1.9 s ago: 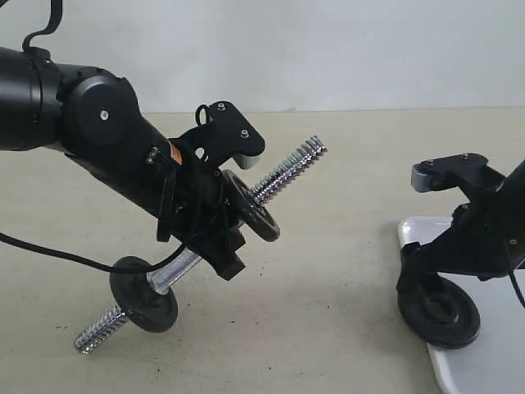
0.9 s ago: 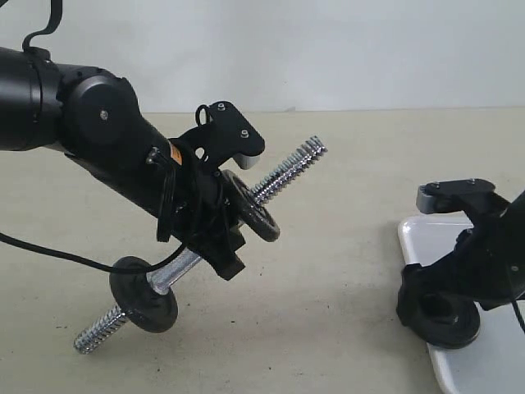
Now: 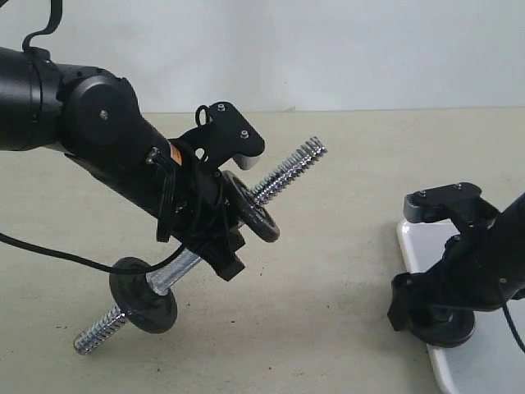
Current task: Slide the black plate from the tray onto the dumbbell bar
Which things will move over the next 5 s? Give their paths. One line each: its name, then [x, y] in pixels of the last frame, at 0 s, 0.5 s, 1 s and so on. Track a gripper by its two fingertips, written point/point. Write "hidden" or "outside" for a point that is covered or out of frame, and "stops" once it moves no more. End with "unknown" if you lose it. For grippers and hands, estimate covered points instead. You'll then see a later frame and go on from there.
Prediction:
robot's right gripper: [394, 322]/[466, 301] [393, 321]/[462, 304] [392, 315]/[460, 299] [392, 316]/[460, 299] [390, 316]/[461, 299] [390, 316]/[461, 299] [390, 320]/[461, 302] [391, 328]/[463, 311] [394, 331]/[467, 314] [397, 333]/[469, 315] [401, 336]/[473, 317]

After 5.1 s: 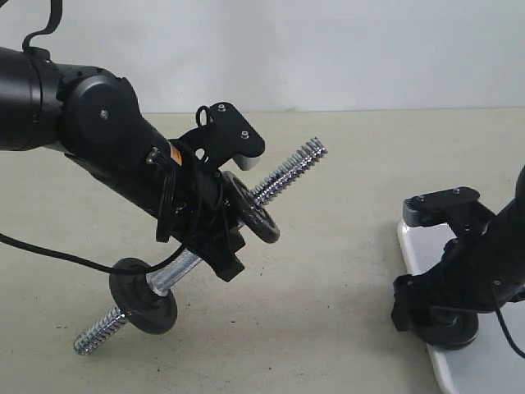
black weight plate: [438, 313] [441, 314] [441, 315] [442, 316] [432, 315] [429, 285] [396, 229] [357, 193] [341, 175] [338, 167] [338, 167]
chrome dumbbell bar with plates: [201, 246] [200, 248] [199, 251] [194, 259] [193, 263] [194, 265] [187, 261] stops
robot's left gripper: [232, 232]/[242, 248] [232, 233]/[242, 250] [231, 237]/[240, 253] [227, 246]/[236, 263] [228, 250]/[236, 268] [228, 254]/[235, 273] [219, 252]/[223, 272] [213, 251]/[217, 271] stops
robot's right gripper: [404, 335]/[471, 317] [408, 338]/[471, 319] [408, 338]/[470, 318] [408, 340]/[468, 317] [394, 331]/[450, 303] [391, 302]/[446, 272] [361, 249]/[405, 214] [323, 212]/[358, 177] [312, 199]/[346, 162] [308, 191]/[338, 148] [313, 195]/[339, 146]

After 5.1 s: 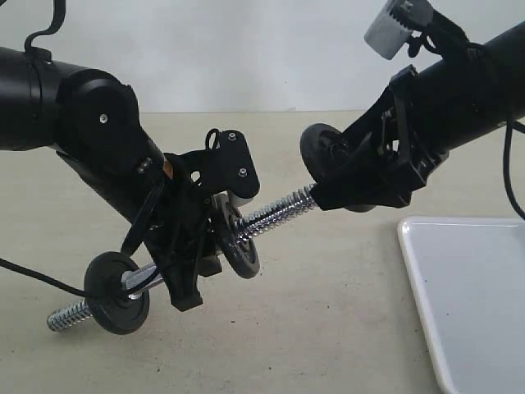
black weight plate: [339, 167] [333, 173] [327, 178] [321, 180] [312, 189] [298, 198] [281, 205] [259, 214] [251, 216] [249, 212] [243, 207]
robot's left gripper: [214, 252]/[217, 272] [214, 252]/[217, 272] [214, 252]/[217, 272] [214, 252]/[217, 272] [211, 254]/[214, 274] [213, 246]/[216, 266] [219, 246]/[223, 266] [219, 244]/[224, 264] [220, 242]/[225, 262] [218, 235]/[224, 254] [213, 229]/[220, 248]
robot's right gripper: [313, 196]/[339, 146] [313, 195]/[337, 142] [302, 202]/[324, 154] [298, 211]/[316, 162] [292, 221]/[308, 174] [282, 219]/[298, 175] [263, 230]/[279, 182] [241, 239]/[263, 189] [233, 227]/[268, 177] [235, 219]/[263, 187] [235, 216]/[266, 183]

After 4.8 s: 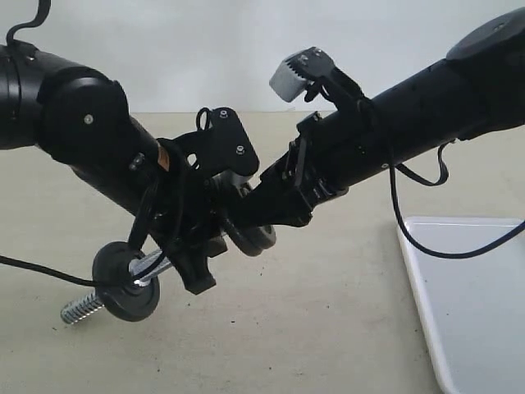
black weight plate: [248, 209] [235, 204] [227, 198] [211, 189] [210, 181] [207, 172] [209, 159] [216, 177] [228, 185] [221, 191] [213, 196]
chrome dumbbell bar with plates: [187, 246] [174, 251] [169, 254] [160, 255] [166, 256] [177, 250] [191, 243] [202, 254] [212, 261] [205, 261] [196, 261]
robot's left gripper: [213, 229]/[219, 248] [206, 232]/[215, 250] [195, 230]/[207, 246] [180, 229]/[195, 241] [184, 225]/[201, 234] [188, 222]/[207, 226] [198, 211]/[219, 211] [206, 229]/[225, 228] [218, 233]/[237, 233] [212, 232]/[231, 230] [199, 235]/[217, 233]
robot's right gripper: [235, 216]/[264, 185] [235, 213]/[273, 180] [237, 209]/[275, 177] [242, 208]/[279, 182] [292, 223]/[293, 223] [292, 244]/[293, 244] [292, 255]/[292, 255] [292, 244]/[293, 244] stops

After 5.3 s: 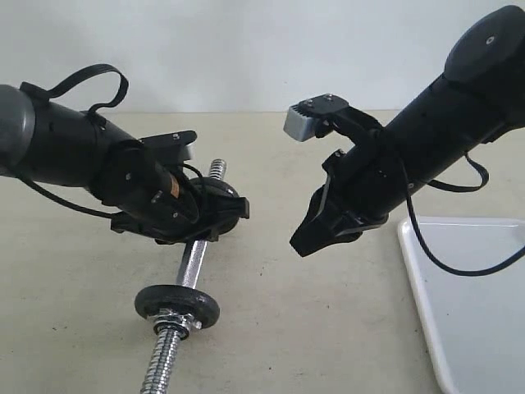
black weight plate: [209, 199] [217, 199] [226, 199] [229, 199] [226, 199] [233, 200] [248, 202] [264, 203] [284, 205] [296, 206] [303, 207]
chrome dumbbell bar with plates: [192, 261] [197, 257] [204, 255] [207, 257] [205, 257] [213, 258] [230, 259] [249, 261] [272, 264] [286, 266] [294, 267]
robot's left gripper: [201, 235]/[218, 233] [195, 221]/[222, 219] [188, 207]/[230, 207] [144, 227]/[186, 241] [136, 254]/[178, 269] [157, 256]/[201, 260] [170, 252]/[213, 252] [194, 255]/[237, 257] [200, 263]/[242, 265] [203, 261]/[244, 263] [204, 259]/[246, 261]
robot's right gripper: [295, 248]/[295, 248] [295, 249]/[295, 248] [298, 250]/[298, 249] [313, 249]/[314, 248] [313, 249]/[314, 249] [312, 248]/[312, 248] [312, 248]/[312, 248] [332, 245]/[333, 245] [357, 246]/[357, 245] [381, 241]/[382, 241] [392, 242]/[392, 242]

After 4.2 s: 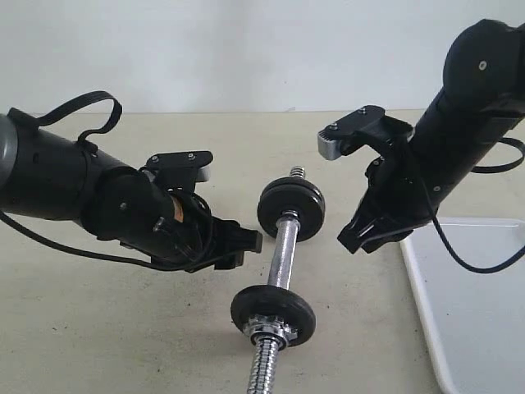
black weight plate: [292, 206] [299, 207] [306, 207] [308, 208] [308, 208] [308, 208] [308, 208] [308, 208] [315, 208] [344, 210] [363, 212]
chrome dumbbell bar with plates: [281, 265] [289, 266] [297, 267] [299, 268] [300, 268] [300, 268] [300, 268] [300, 268] [308, 269] [346, 276] [369, 280]
robot's left gripper: [202, 261]/[244, 263] [203, 261]/[244, 262] [214, 255]/[255, 256] [235, 247]/[262, 247] [251, 238]/[254, 238] [264, 238]/[267, 238] [271, 262]/[275, 262] [287, 274]/[291, 274] [292, 271]/[295, 271] [307, 270]/[310, 270] [298, 275]/[301, 276]
robot's right gripper: [365, 245]/[365, 245] [391, 240]/[392, 240] [391, 243]/[392, 242] [391, 244]/[391, 244] [390, 244]/[390, 243] [384, 243]/[385, 243] [383, 239]/[383, 239] [383, 238]/[383, 238] [383, 238]/[383, 238] [388, 240]/[389, 240] [412, 287]/[412, 287]

